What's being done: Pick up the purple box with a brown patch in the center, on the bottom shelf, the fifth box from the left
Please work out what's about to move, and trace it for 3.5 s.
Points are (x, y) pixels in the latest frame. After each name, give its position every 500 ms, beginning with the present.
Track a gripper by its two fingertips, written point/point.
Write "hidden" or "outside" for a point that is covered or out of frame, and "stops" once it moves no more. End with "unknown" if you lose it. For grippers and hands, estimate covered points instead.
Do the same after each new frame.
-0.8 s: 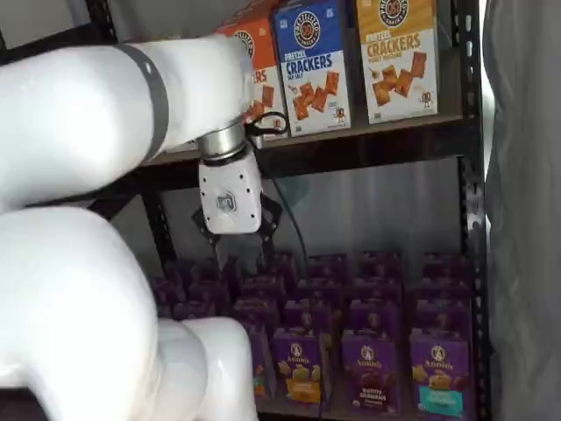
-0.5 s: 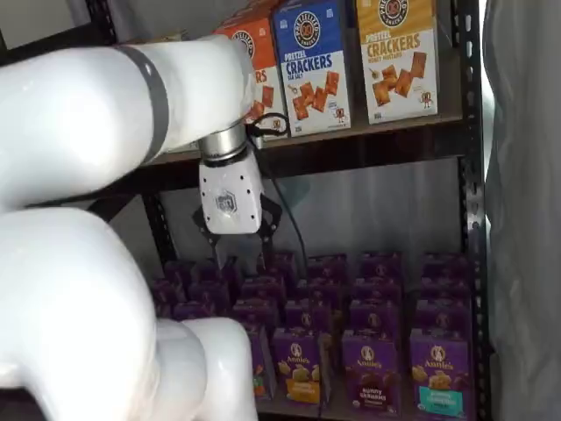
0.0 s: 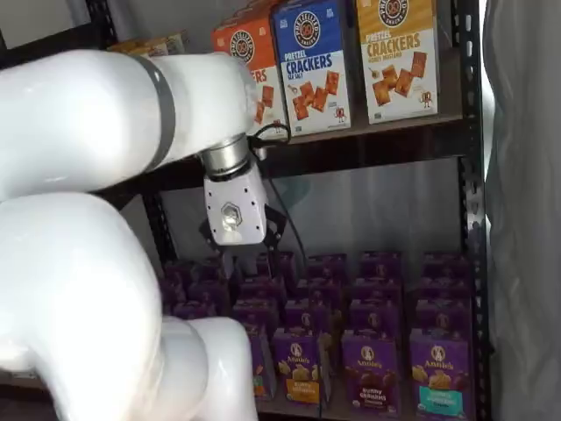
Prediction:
gripper: (232, 270)/(274, 268) (246, 293)/(287, 290) (262, 312)/(302, 310) (276, 328)/(315, 328) (290, 336)/(328, 337) (303, 340)/(339, 341) (319, 339)/(354, 339) (328, 332)/(362, 333)

